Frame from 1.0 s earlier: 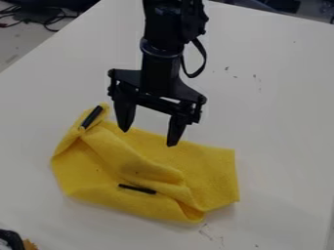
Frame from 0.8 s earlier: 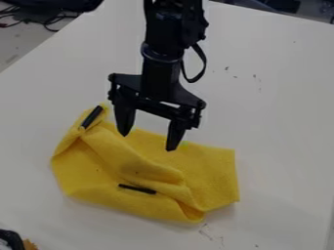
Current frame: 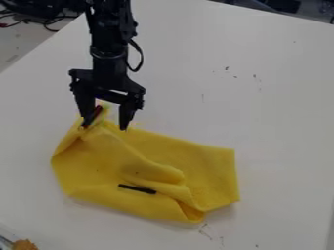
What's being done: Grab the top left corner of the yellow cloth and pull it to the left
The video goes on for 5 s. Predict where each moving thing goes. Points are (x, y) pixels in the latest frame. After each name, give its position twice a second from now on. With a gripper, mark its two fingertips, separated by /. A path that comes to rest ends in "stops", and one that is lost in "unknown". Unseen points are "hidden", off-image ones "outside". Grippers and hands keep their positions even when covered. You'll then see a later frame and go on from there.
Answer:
yellow cloth: (142, 169) (142, 169) (142, 169) (142, 168) (131, 166) (105, 163) (97, 163) stops
black robot gripper: (88, 120)/(123, 129) (79, 112)/(113, 121) (80, 113)/(100, 119) (87, 115)/(93, 117) (65, 117)/(71, 118) (19, 123)/(26, 124) (0, 128)/(16, 131) (0, 117)/(20, 124) (21, 118)/(55, 129) (37, 137)/(80, 150) (40, 143)/(83, 156)

